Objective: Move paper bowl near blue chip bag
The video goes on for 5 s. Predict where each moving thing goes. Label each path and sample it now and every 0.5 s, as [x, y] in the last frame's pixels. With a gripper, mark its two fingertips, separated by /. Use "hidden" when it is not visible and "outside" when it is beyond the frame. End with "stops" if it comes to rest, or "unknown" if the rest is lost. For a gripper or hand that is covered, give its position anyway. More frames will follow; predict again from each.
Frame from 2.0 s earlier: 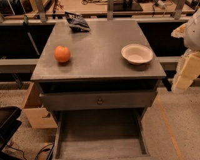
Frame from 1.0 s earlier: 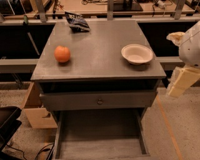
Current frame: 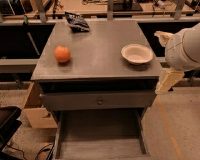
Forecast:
white paper bowl: [137, 54] [137, 54] [137, 54] [137, 54] [137, 54] [137, 54] [137, 54] [137, 54] [136, 53] [135, 50] [134, 45]
robot gripper: [155, 34]/[158, 93] [154, 33]/[158, 90] [153, 33]/[161, 87] [156, 31]/[161, 82] [159, 29]/[161, 76] [158, 29]/[157, 74] [154, 27]/[152, 71] [149, 28]/[147, 70] [142, 31]/[139, 66] [139, 40]/[138, 58] [139, 46]/[138, 51]

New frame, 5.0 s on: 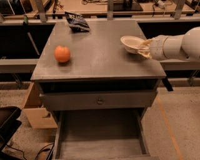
white paper bowl: [134, 45] [134, 43] [131, 37] [129, 32] [124, 29] [118, 28] [113, 25] [112, 20] [107, 20] [104, 23] [102, 25]
robot gripper: [139, 46]/[138, 51] [138, 45]/[137, 50] [135, 40]/[135, 45] [133, 36]/[133, 40] [128, 32]/[128, 36] [122, 31]/[122, 35] [117, 28]/[118, 32] [116, 23]/[116, 27] [112, 23]/[112, 27] [108, 24]/[109, 29] [107, 26]/[107, 30]

